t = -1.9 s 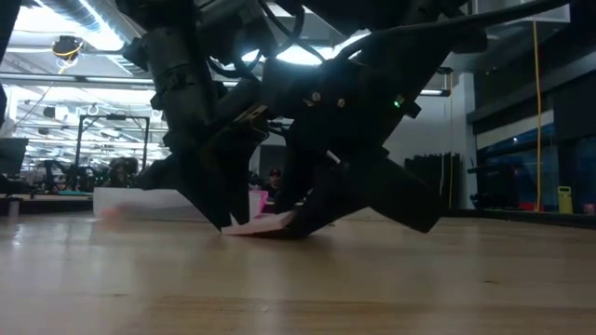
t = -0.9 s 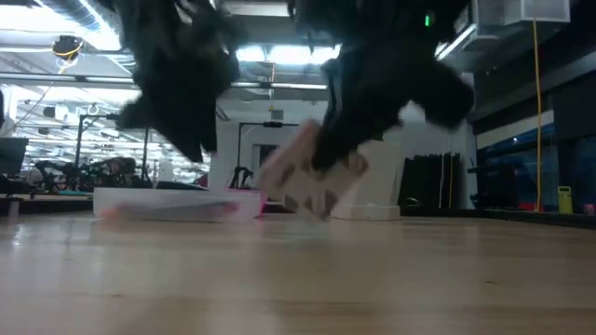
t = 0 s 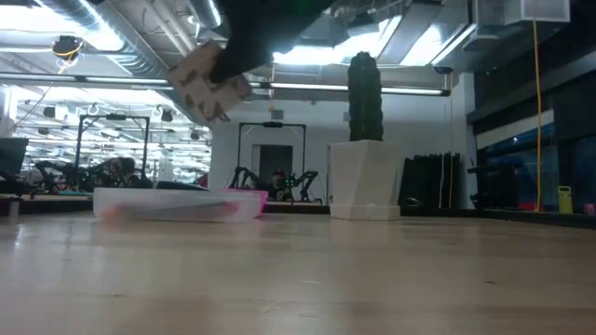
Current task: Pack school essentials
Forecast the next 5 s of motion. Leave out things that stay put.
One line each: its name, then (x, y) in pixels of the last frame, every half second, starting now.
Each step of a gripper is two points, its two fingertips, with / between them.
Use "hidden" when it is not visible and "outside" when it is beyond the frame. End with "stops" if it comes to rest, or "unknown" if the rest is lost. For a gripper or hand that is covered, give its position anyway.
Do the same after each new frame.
small patterned pink packet: (209, 84) (200, 104) (221, 134) (237, 161) (238, 168) (235, 169) (231, 174) (223, 184) stops
robot's right gripper: (214, 82)/(215, 82) (204, 101)/(206, 100) (225, 136)/(227, 136) (243, 163)/(245, 163) (239, 167)/(241, 167) (238, 171)/(242, 171) (232, 174)/(236, 174) (219, 171)/(228, 171) (185, 160)/(206, 165) stops

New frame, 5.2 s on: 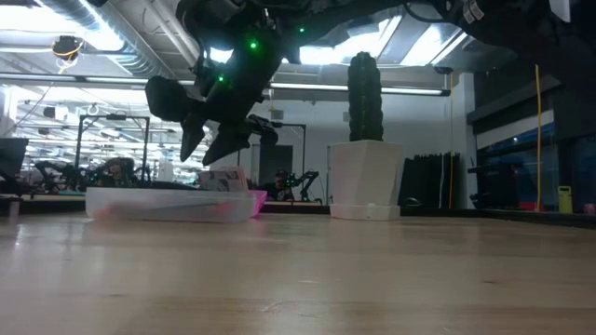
robot's right gripper: (184, 160)/(204, 165) (172, 149)/(193, 156) (172, 133)/(191, 141) (232, 159)/(247, 162) (237, 174)/(251, 174) (223, 177)/(238, 178) (212, 190)/(228, 192) (204, 164)/(219, 166) (205, 146)/(220, 152) (234, 45)/(245, 59) (285, 62)/(294, 73)

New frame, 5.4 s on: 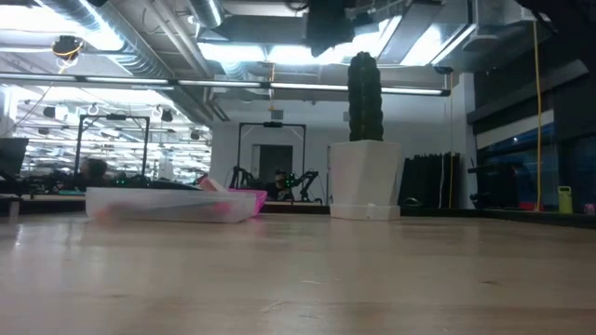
robot's left gripper: outside outside outside outside outside outside outside outside outside (137, 56)/(139, 48) (126, 114)/(127, 106)
robot's right gripper: (307, 48)/(311, 60) (342, 6)/(343, 19) outside (388, 6)/(387, 16) (434, 38)/(434, 50) (452, 59)/(451, 73) (451, 91)/(448, 104) (453, 112)/(450, 124) (456, 119)/(453, 130) (458, 123)/(455, 134) (459, 122)/(456, 134)

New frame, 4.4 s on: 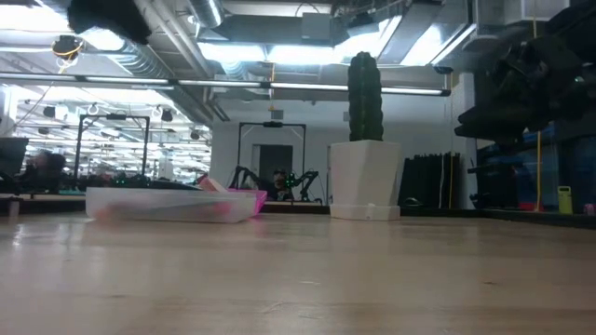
robot's left gripper: (149, 42)/(152, 34) (127, 105)/(128, 97) (128, 145)/(125, 137) (136, 151)/(131, 144) (159, 117)/(152, 111) stops
robot's right gripper: (457, 121)/(454, 133) (459, 122)/(456, 134) (459, 122)/(456, 134) (459, 122)/(456, 134) (459, 122)/(456, 134) (467, 101)/(457, 109) (478, 102)/(464, 109) (483, 110)/(469, 117) stops

